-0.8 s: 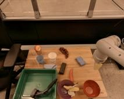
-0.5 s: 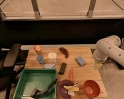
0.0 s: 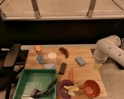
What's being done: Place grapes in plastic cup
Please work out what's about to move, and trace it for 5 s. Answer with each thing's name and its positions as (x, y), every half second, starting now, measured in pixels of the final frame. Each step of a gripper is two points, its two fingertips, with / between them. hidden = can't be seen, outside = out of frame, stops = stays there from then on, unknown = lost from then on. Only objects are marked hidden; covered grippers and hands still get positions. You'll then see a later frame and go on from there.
robot's right gripper: (95, 71)/(92, 59) (95, 71)/(92, 59) (95, 71)/(92, 59) (94, 66)/(91, 55) (87, 59)/(84, 50) (78, 56)/(77, 47) (76, 55)/(76, 45) (72, 55)/(72, 46) (68, 56)/(69, 47) (66, 56)/(67, 48) (64, 57)/(65, 51)

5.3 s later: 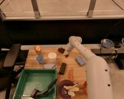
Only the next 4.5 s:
bunch of dark red grapes: (64, 52) (63, 51) (60, 48) (55, 46) (53, 46) (47, 44) (41, 46) (40, 51) (39, 55) (40, 55)
robot's right gripper: (64, 57)/(64, 53) (64, 53)/(64, 53) (63, 47)/(63, 46) (56, 47)/(56, 46) (56, 46)/(56, 46) (49, 44)/(49, 43) (42, 46)/(42, 45) (41, 51)/(40, 50) (43, 57)/(38, 51) (44, 58)/(38, 50)

